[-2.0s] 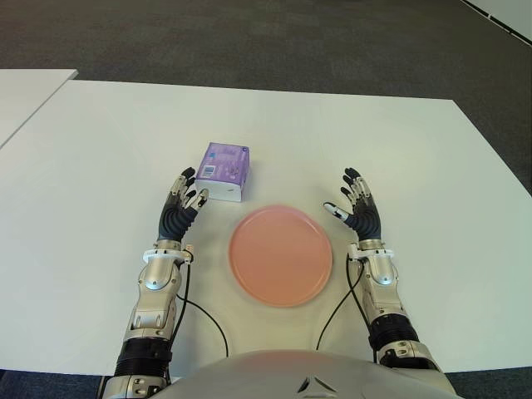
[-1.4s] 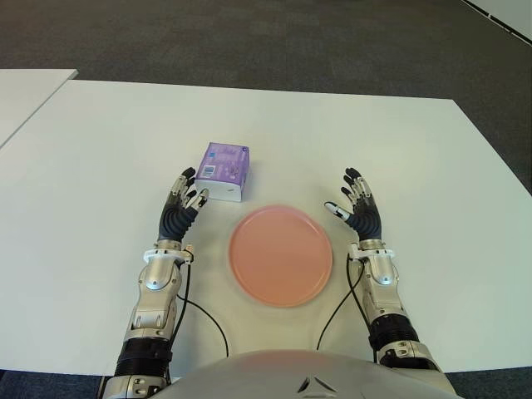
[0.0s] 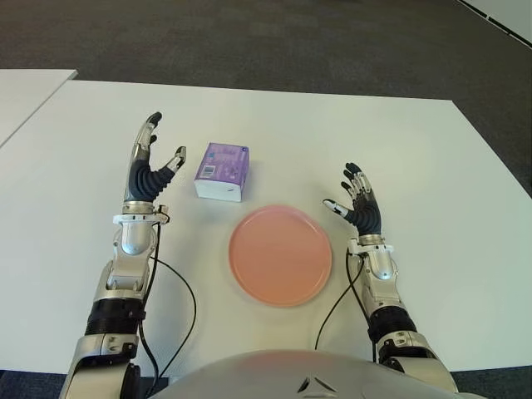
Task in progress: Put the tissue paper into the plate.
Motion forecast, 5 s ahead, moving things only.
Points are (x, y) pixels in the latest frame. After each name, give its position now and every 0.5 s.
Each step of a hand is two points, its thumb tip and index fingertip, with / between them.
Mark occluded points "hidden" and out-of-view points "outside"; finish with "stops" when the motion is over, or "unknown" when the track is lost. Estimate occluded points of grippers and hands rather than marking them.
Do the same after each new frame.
left robot hand: (184, 148)/(160, 113) (204, 141)/(185, 96) (224, 135)/(211, 79) (240, 171)/(243, 127) (238, 187)/(249, 149) (240, 191)/(249, 154) (238, 194)/(249, 157) (234, 196)/(247, 158) (227, 197)/(242, 158) (218, 195)/(236, 157) (214, 192)/(234, 153)

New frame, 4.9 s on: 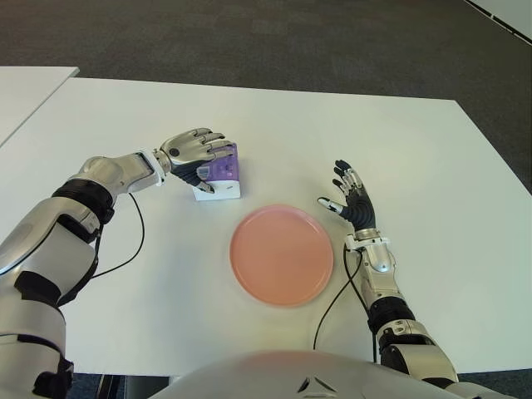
left robot hand: (214, 192)/(234, 153) (214, 191)/(235, 152) (214, 191)/(236, 150) (214, 192)/(236, 150) (214, 195)/(235, 154) (216, 199)/(235, 159) (219, 202)/(236, 164) (220, 204)/(237, 165) (221, 204)/(236, 165) (220, 204)/(236, 165) (220, 204)/(232, 174)

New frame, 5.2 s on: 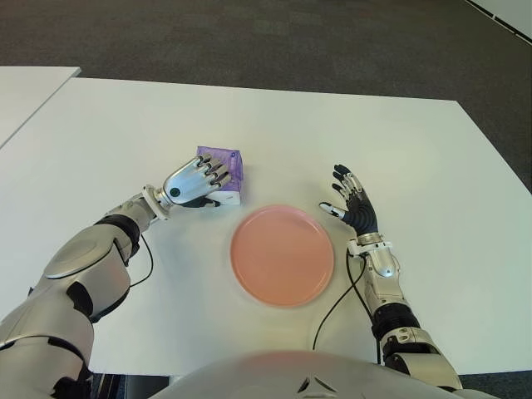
purple tissue pack: (218, 175) (217, 177) (216, 178) (215, 179) (217, 162) (225, 122) (244, 109) (273, 134) (278, 192) (271, 220) (260, 224)
left robot hand: (219, 204)/(230, 177) (221, 206)/(231, 180) (222, 207)/(231, 183) (223, 207)/(231, 183) (228, 191)/(231, 162) (239, 154)/(232, 115) (256, 147)/(245, 98) (280, 178)/(274, 125) (276, 230)/(284, 182) (272, 254)/(290, 213) (262, 257)/(285, 227)

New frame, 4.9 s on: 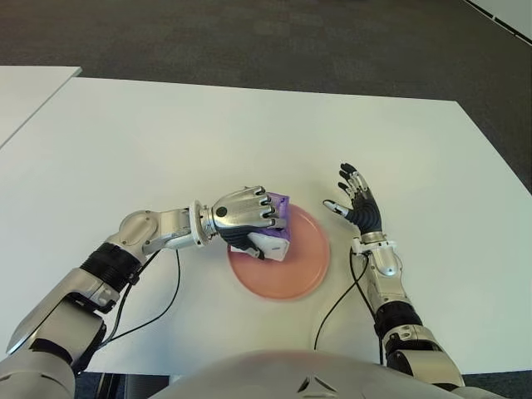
purple tissue pack: (261, 224) (258, 223) (258, 227) (264, 233) (269, 238) (273, 235) (275, 234) (274, 224) stops
left robot hand: (263, 258)/(285, 227) (259, 258)/(284, 226) (259, 262)/(286, 232) (265, 267)/(291, 235) (272, 269)/(294, 235) (278, 267)/(297, 231) (280, 264)/(297, 229) (280, 257)/(293, 223) (279, 258)/(293, 227) (275, 260)/(295, 224) (270, 271)/(303, 222)

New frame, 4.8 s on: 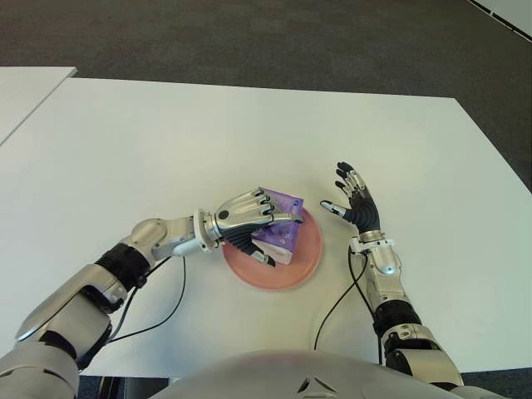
left robot hand: (274, 265)/(303, 221) (264, 279)/(303, 223) (267, 263)/(302, 204) (258, 222)/(281, 157) (217, 151)/(220, 92) (185, 128)/(171, 90) (176, 144)/(153, 124) (192, 160)/(171, 139) (207, 177)/(188, 155) (212, 181)/(194, 158) (214, 181)/(197, 158)

